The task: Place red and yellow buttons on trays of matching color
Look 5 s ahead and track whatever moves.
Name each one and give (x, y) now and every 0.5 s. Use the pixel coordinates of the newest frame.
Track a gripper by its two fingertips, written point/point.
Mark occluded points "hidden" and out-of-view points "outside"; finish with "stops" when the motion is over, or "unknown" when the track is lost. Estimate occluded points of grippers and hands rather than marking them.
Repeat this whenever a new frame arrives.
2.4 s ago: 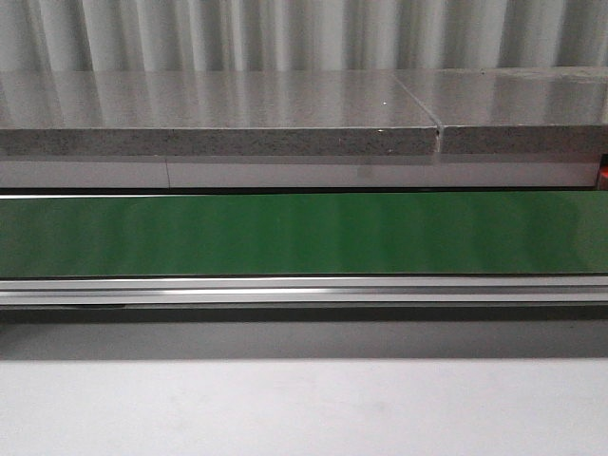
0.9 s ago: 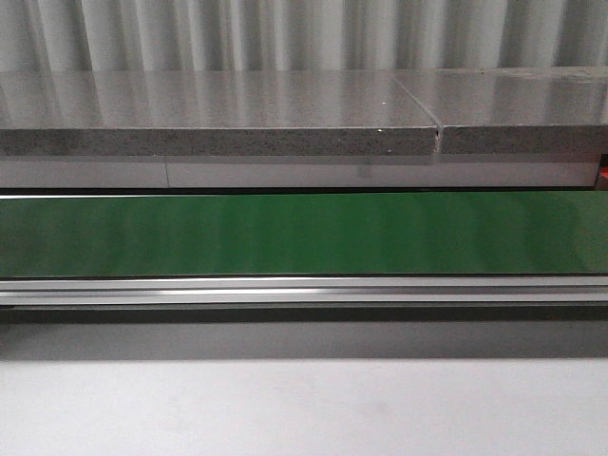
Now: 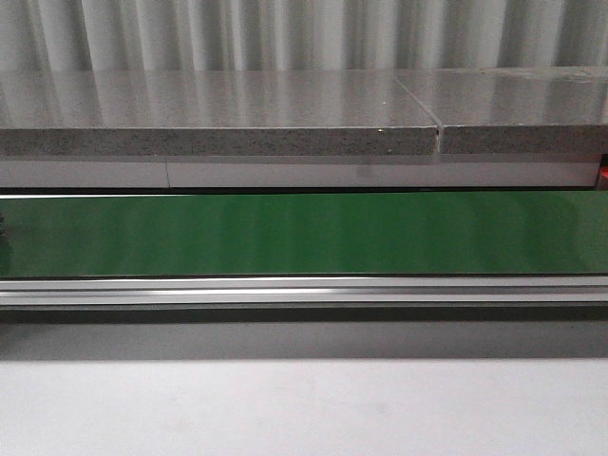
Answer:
yellow mushroom push button: (1, 222) (9, 195) (32, 193) (62, 193) (93, 192) (125, 192) (157, 191) (189, 191) (223, 191) (255, 191) (286, 191)

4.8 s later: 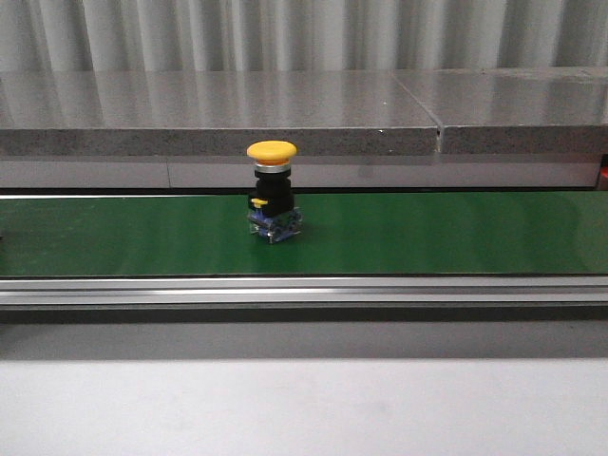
yellow mushroom push button: (274, 191) (305, 191) (337, 190) (369, 190) (403, 189) (436, 189) (468, 189) (487, 142) (584, 95) hidden hidden
red mushroom push button: hidden hidden hidden (55, 197) (90, 196) (123, 196) (155, 196) (187, 196) (221, 195) (254, 195) (287, 195)
robot's right gripper: outside outside outside outside (590, 47)/outside (478, 139)/(536, 135) (469, 166)/(506, 160) (489, 121)/(527, 117) (589, 63)/outside outside outside

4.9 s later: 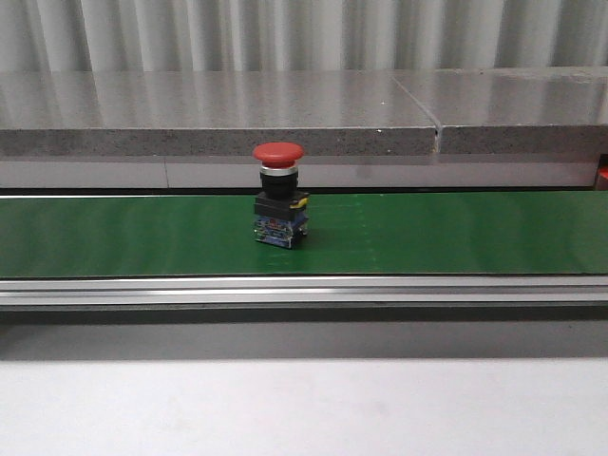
red mushroom push button: (280, 195) (313, 194) (347, 194) (379, 193) (413, 193) (448, 193) (481, 192) (515, 192) (545, 192) hidden hidden
robot's right gripper: outside outside outside outside outside outside outside (546, 148)/(599, 150) (548, 175)/(580, 170) outside outside

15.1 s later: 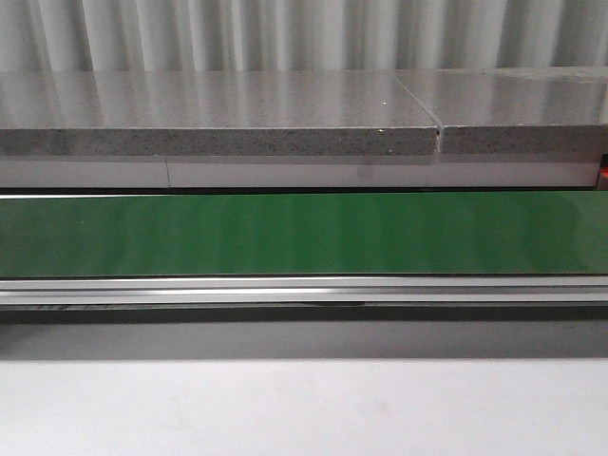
red mushroom push button: hidden hidden (13, 202) (41, 201) (77, 199) (108, 199) (141, 199) (175, 199) (208, 199) (241, 198) (276, 198)

